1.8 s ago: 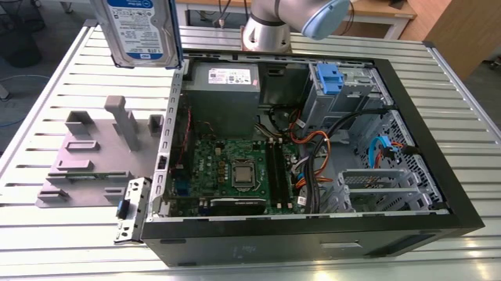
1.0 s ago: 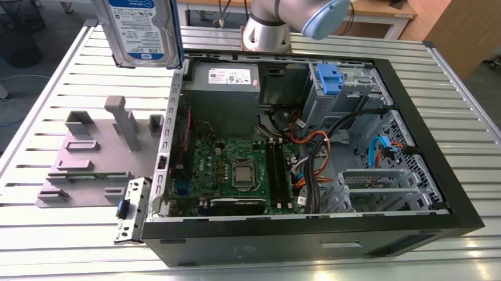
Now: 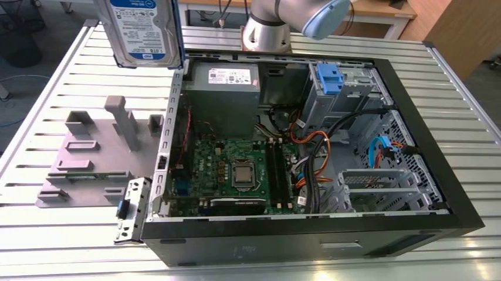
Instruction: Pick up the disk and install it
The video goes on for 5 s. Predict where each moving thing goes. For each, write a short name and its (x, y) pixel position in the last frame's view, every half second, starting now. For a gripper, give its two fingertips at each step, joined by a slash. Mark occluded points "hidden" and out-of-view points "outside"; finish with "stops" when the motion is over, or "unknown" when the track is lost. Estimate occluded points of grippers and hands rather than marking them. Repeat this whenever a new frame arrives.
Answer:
hard drive in blue caddy: (139, 19) (139, 19) (141, 19) (142, 19) (148, 19) (153, 19) (159, 20) (163, 20) (167, 20) (171, 20) (173, 21)

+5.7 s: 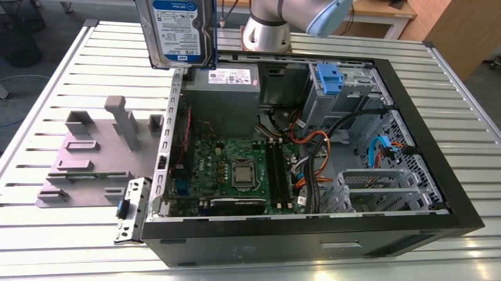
hard drive in blue caddy: (177, 21) (178, 21) (181, 21) (189, 22) (195, 22) (201, 23) (205, 23) (208, 23) (211, 23) stops

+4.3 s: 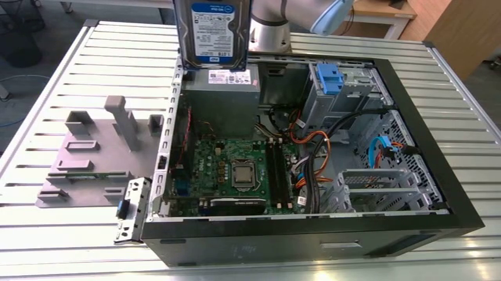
hard drive in blue caddy: (212, 23) (213, 23) (214, 23) (216, 23) (221, 24) (226, 24) (232, 24) (242, 25) (250, 26) (253, 26) (255, 26)
robot gripper: outside outside outside outside outside outside (236, 0)/(236, 0) (246, 1)/(246, 0) (254, 1)/(254, 0) (258, 2)/(258, 0) (261, 2)/(260, 0)

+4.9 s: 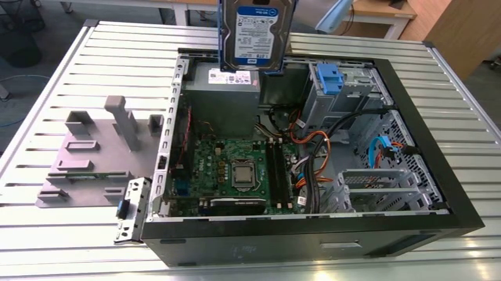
hard drive in blue caddy: (255, 26) (256, 26) (257, 26) (258, 26) (264, 26) (271, 27) (277, 27) (279, 28) stops
robot gripper: (261, 2)/(260, 0) (262, 2)/(261, 0) (263, 2)/(262, 0) (264, 2)/(263, 0) (271, 3)/(270, 0) (278, 4)/(276, 0) (284, 5)/(283, 0) (287, 5)/(285, 0) (287, 6)/(286, 1) stops

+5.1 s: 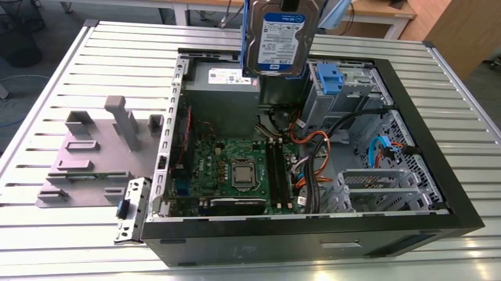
hard drive in blue caddy: (281, 31) (282, 34) (283, 38) (284, 42) (286, 49) (288, 57) (290, 66) (292, 74) (294, 83) (296, 92) (298, 100)
robot gripper: (290, 9)/(288, 2) (290, 11)/(289, 5) (291, 15)/(290, 8) (293, 20)/(291, 12) (295, 27)/(293, 19) (297, 36)/(295, 27) (299, 46)/(297, 36) (302, 54)/(299, 44) (304, 64)/(301, 53) (307, 74)/(304, 63) (310, 85)/(307, 73)

